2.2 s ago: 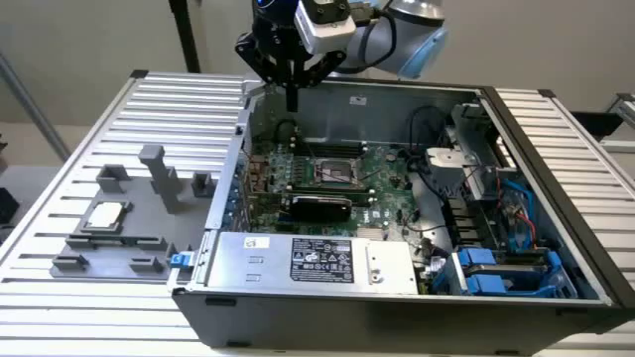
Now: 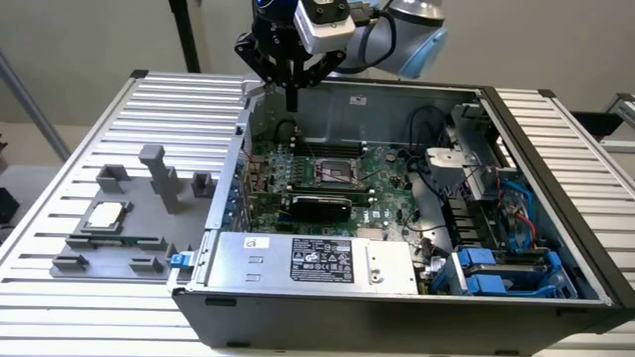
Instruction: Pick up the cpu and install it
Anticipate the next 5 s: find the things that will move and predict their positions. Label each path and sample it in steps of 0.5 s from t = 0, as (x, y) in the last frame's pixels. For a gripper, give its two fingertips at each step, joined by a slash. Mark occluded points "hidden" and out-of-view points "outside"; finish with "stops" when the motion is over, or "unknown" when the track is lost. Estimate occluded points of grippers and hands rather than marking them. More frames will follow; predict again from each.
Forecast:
gripper: (294, 110)/(293, 110) (284, 111)/(283, 111) (267, 113)/(266, 113) (249, 115)/(249, 115) (232, 116)/(231, 116) (214, 117)/(214, 117) (196, 118)/(195, 118) (178, 118)/(177, 118) (159, 119)/(159, 119) (141, 119)/(140, 119) (122, 121)/(122, 121)

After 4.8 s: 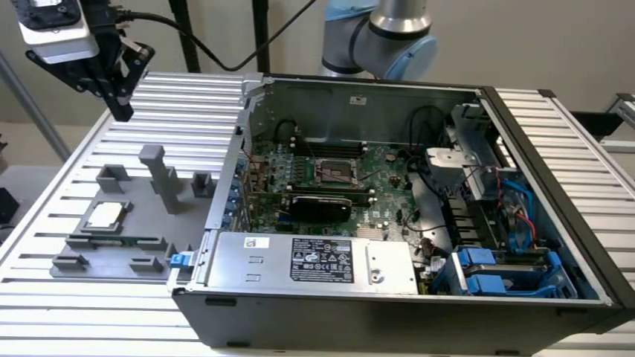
gripper: (129, 120)/(129, 120) (112, 122)/(111, 122) (96, 127)/(95, 127) (81, 131)/(80, 131) (68, 136)/(68, 136) stops

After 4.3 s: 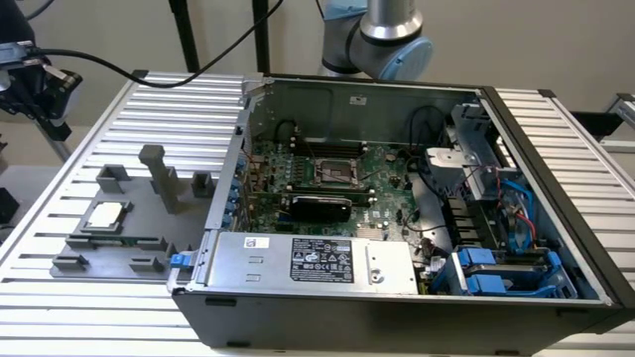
gripper: (66, 140)/(65, 139) (66, 140)/(65, 139) (66, 141)/(65, 141) (66, 143)/(65, 143) (71, 143)/(60, 143) (79, 144)/(51, 142) (86, 146)/(45, 144) (90, 151)/(45, 148) (93, 156)/(49, 154) (96, 162)/(52, 159) (98, 167)/(54, 165)

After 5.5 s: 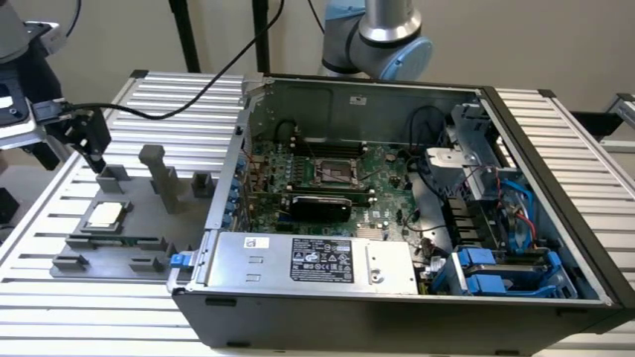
gripper: (101, 171)/(58, 169) (103, 176)/(61, 174) (106, 180)/(64, 178) (109, 184)/(68, 182) (113, 188)/(72, 187) (115, 193)/(75, 191) (119, 196)/(75, 194) (121, 200)/(78, 198) (123, 204)/(80, 202) (126, 207)/(83, 205) (127, 211)/(85, 209)

